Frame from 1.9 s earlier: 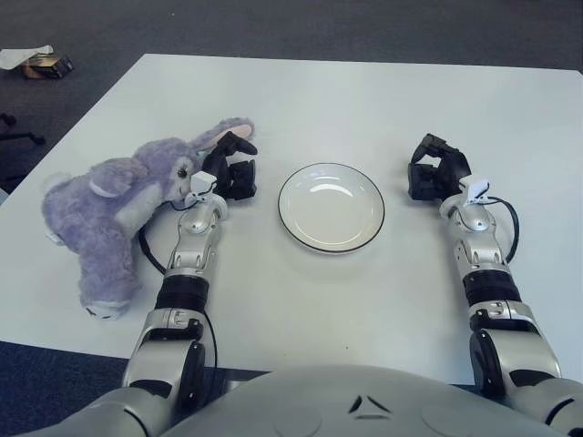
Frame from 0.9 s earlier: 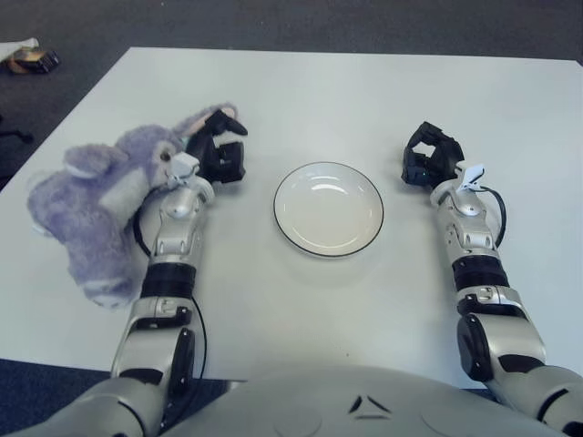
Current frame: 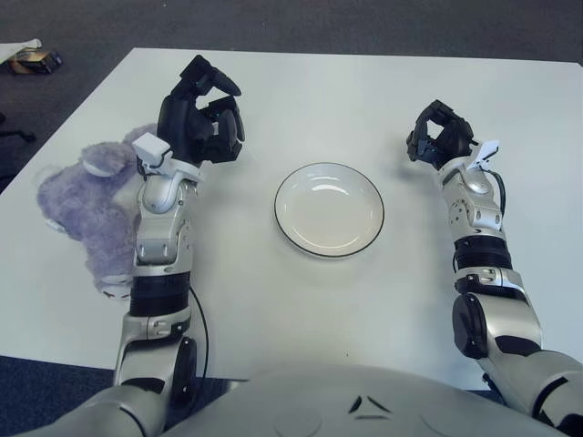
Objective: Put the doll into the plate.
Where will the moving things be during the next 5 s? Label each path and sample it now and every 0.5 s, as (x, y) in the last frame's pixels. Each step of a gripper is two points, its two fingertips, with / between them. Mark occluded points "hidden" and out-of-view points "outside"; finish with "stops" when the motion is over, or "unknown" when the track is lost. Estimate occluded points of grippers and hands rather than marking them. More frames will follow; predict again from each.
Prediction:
left gripper: (229, 110)/(240, 94) (196, 97)/(209, 78) (163, 84)/(179, 63) (138, 73)/(159, 56) (138, 71)/(145, 57) (124, 67)/(128, 56) (99, 66)/(97, 50) (89, 83)/(73, 63) (101, 118)/(73, 90) (122, 139)/(95, 100) (137, 154)/(112, 109)
right gripper: (418, 128)/(410, 139) (418, 128)/(410, 139) (419, 127)/(410, 138) (418, 127)/(409, 138) (416, 126)/(407, 137) (408, 104)/(402, 115) (399, 104)/(392, 115) (393, 105)/(387, 115) (390, 107)/(383, 117) stops

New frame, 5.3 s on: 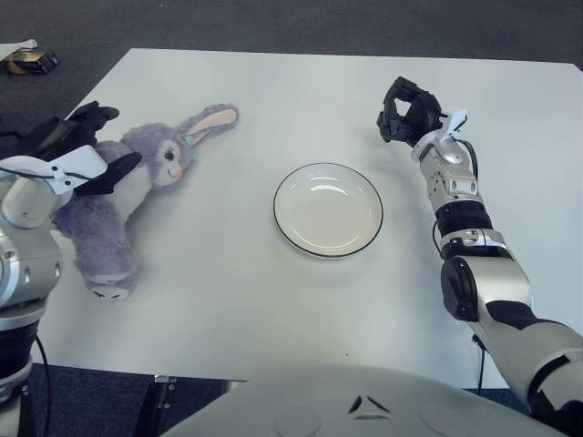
purple plush rabbit doll: (118, 188) (115, 186) (117, 187) (116, 186) (110, 182) (103, 177) (99, 175) (95, 172) (109, 167) (150, 158) (191, 148)
left gripper: (141, 156)/(118, 113) (146, 168)/(131, 126) (154, 181)/(143, 133) (161, 190)/(141, 135) (150, 192)/(123, 137) (135, 188)/(107, 140) (130, 186)/(104, 137) (126, 184)/(102, 135) (138, 178)/(118, 129) (177, 168)/(163, 120) (215, 157)/(208, 110)

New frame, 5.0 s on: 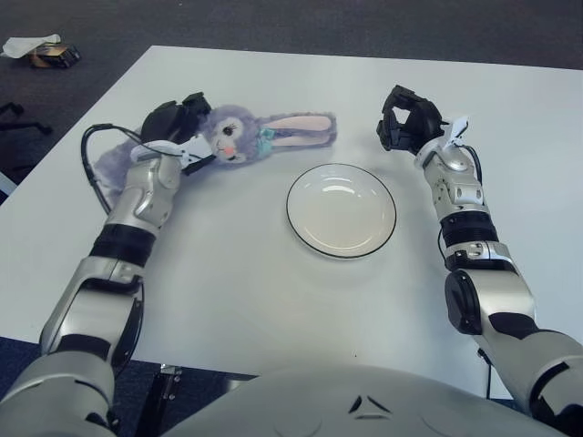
purple plush rabbit doll: (191, 148) (217, 141) (243, 133) (265, 129) (284, 126) (300, 124) (310, 122) (317, 121) (320, 118) (321, 114) (321, 110)
left gripper: (215, 157)/(208, 110) (238, 148)/(232, 105) (261, 139)/(256, 100) (281, 133)/(278, 97) (298, 130)/(295, 96) (312, 127)/(310, 96) (320, 121)/(315, 96) (323, 113)/(316, 93) (323, 104)/(314, 88) (323, 96)/(312, 84) (323, 92)/(311, 80)
right gripper: (386, 115)/(381, 125) (386, 111)/(384, 113) (386, 106)/(388, 102) (376, 111)/(380, 101) (365, 116)/(372, 101) (360, 117)/(370, 96) (363, 121)/(367, 85) (370, 128)/(365, 71) (375, 132)/(363, 63) (380, 135)/(362, 57) (383, 134)/(362, 53)

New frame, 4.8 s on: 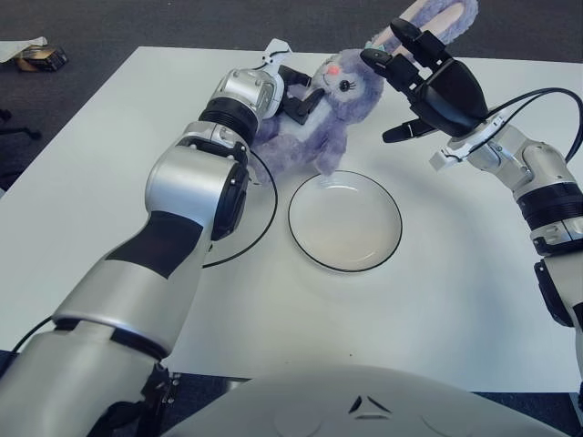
purple plush rabbit doll: (322, 111) (320, 109) (323, 108) (333, 103) (342, 102) (354, 102) (359, 101) (358, 101) (356, 105) (363, 102) (368, 100)
left gripper: (323, 91)/(311, 81) (323, 93)/(312, 79) (326, 91)/(314, 81) (332, 84)/(321, 77) (338, 77)/(327, 81) (340, 60)/(340, 79) (336, 53)/(345, 78) (338, 51)/(343, 80) (344, 55)/(341, 85) (352, 69)/(343, 78) (350, 60)/(352, 79)
right gripper: (383, 137)/(361, 54) (383, 130)/(363, 51) (379, 124)/(361, 51) (377, 119)/(358, 44) (373, 120)/(354, 43) (373, 117)/(352, 42) (373, 115)/(348, 48) (372, 112)/(344, 59) (376, 112)/(346, 84) (379, 111)/(348, 86) (383, 109)/(357, 83)

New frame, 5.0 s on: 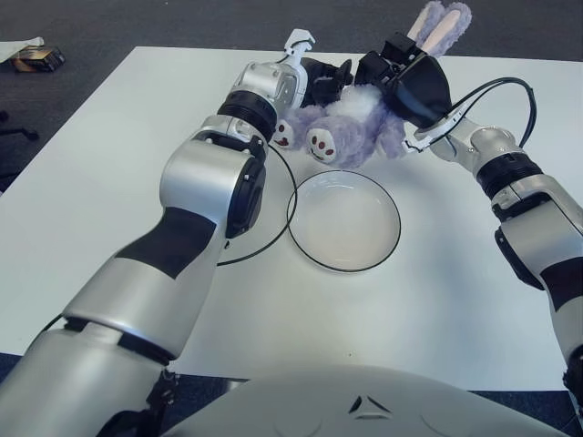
purple plush rabbit doll: (368, 100) (369, 97) (362, 98) (351, 108) (348, 123) (346, 145) (346, 174) (347, 188) (348, 190) (346, 187) (341, 192)
left gripper: (350, 60)/(352, 79) (298, 69)/(305, 53) (276, 85)/(277, 56) (264, 113)/(257, 94) (252, 167)/(245, 143) (251, 169)/(242, 147) (253, 159)/(244, 139) (255, 155)/(245, 136) (255, 153)/(246, 134) stops
right gripper: (383, 109)/(357, 83) (392, 106)/(369, 76) (391, 107)/(368, 73) (384, 115)/(362, 78) (381, 128)/(359, 89) (373, 145)/(346, 110) (370, 164)/(343, 135) (369, 174)/(340, 150) (371, 176)/(341, 153) (374, 179)/(339, 150) (383, 180)/(342, 135)

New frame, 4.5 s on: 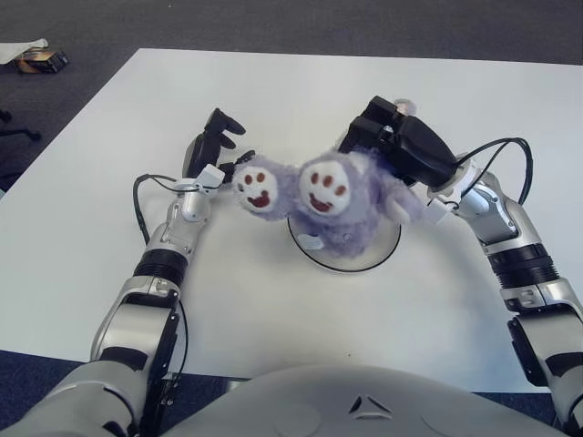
purple plush rabbit doll: (346, 187) (341, 192) (336, 197) stops
left gripper: (253, 151)/(245, 132) (252, 151)/(244, 133) (251, 152)/(242, 134) (250, 151)/(241, 134) (248, 149)/(240, 133) (245, 145)/(238, 129) (232, 138)/(227, 124) (219, 133)/(215, 123) (216, 132)/(212, 122) (213, 133)/(210, 121) (214, 139)/(213, 124)
right gripper: (374, 179)/(339, 150) (383, 180)/(342, 135) (391, 180)/(345, 119) (406, 156)/(362, 90) (424, 117)/(389, 51) (434, 88)/(410, 29) (431, 84)/(426, 42) (418, 102)/(435, 76) (423, 124)/(447, 103) (419, 146)/(442, 124) (411, 160)/(431, 137)

